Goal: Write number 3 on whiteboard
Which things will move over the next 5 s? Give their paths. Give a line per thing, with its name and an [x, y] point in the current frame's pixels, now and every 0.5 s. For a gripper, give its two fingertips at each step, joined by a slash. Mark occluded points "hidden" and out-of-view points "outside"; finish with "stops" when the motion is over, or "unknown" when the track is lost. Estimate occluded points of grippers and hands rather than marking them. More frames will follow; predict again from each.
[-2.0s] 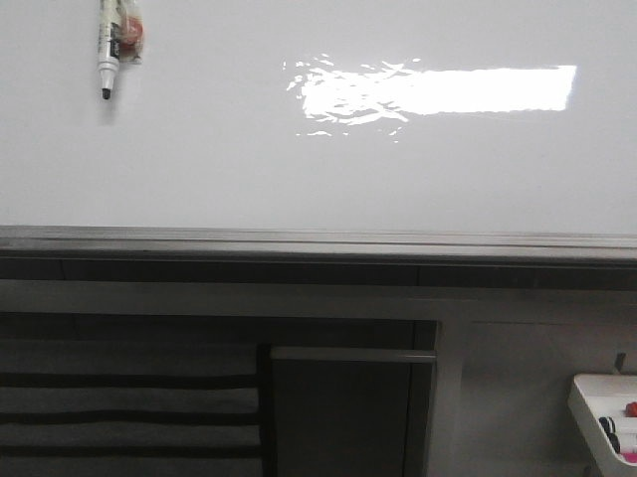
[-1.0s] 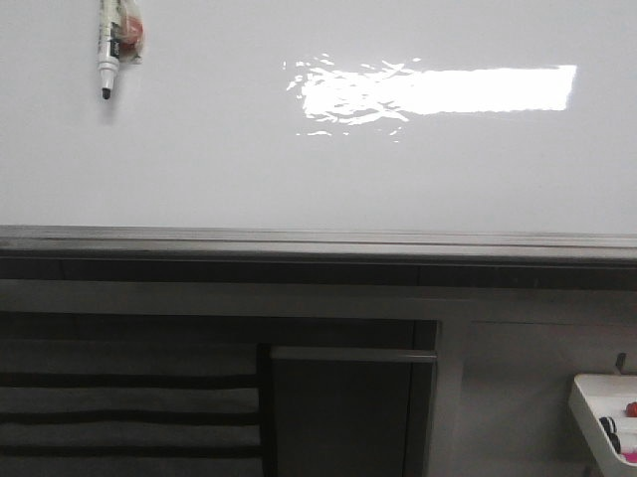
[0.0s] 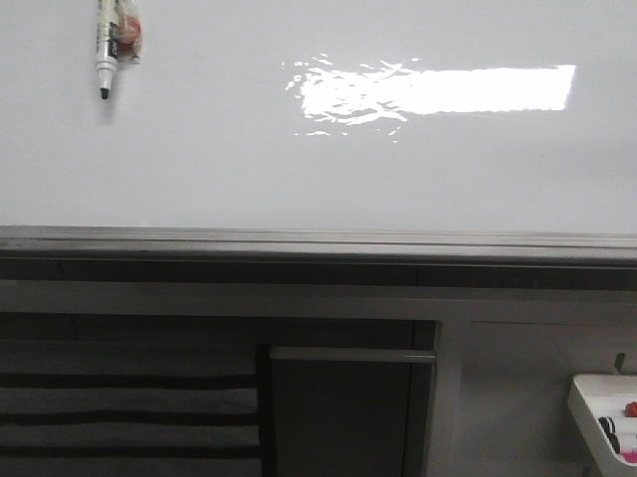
black marker with taped red magnet: [115, 32] [115, 32] [115, 32] [115, 32] [115, 32] [115, 32] [117, 32] [95, 18] [92, 32] [183, 37] [208, 39]
left gripper: outside outside outside outside outside [157, 68]/[76, 64] [142, 69]/[94, 66] [97, 56]/[72, 50] [58, 82]/[44, 65] [133, 103]/[113, 78] [155, 109]/[135, 83]

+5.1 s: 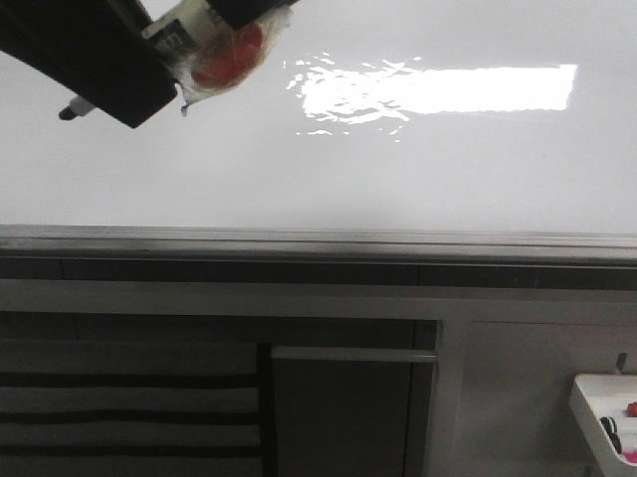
black marker with taped red magnet: [209, 40] [210, 41] [296, 37] [437, 30] [528, 24] [414, 24] [428, 69] [382, 113] [337, 102] [307, 77] [280, 50]
right gripper: [234, 22]/[219, 0] [242, 23]/[225, 0] [326, 21]/[311, 0] [463, 16]/[451, 0] [547, 12]/[542, 1] [424, 12]/[438, 4] [434, 52]/[452, 50] [382, 97]/[403, 90] [344, 82]/[364, 73] [322, 58]/[333, 50] [304, 32]/[303, 25]

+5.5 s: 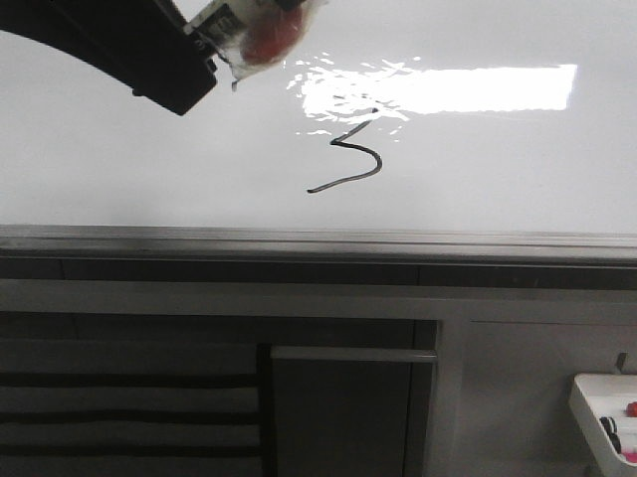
black marker with taped red magnet: [254, 22] [212, 30] [101, 47] [39, 66] [43, 83] stops
left gripper: [198, 98]/[197, 54] [165, 101]/[162, 62] [78, 109]/[65, 75] [27, 133]/[15, 64] [39, 147]/[27, 80] [0, 149]/[10, 60] outside outside outside outside outside

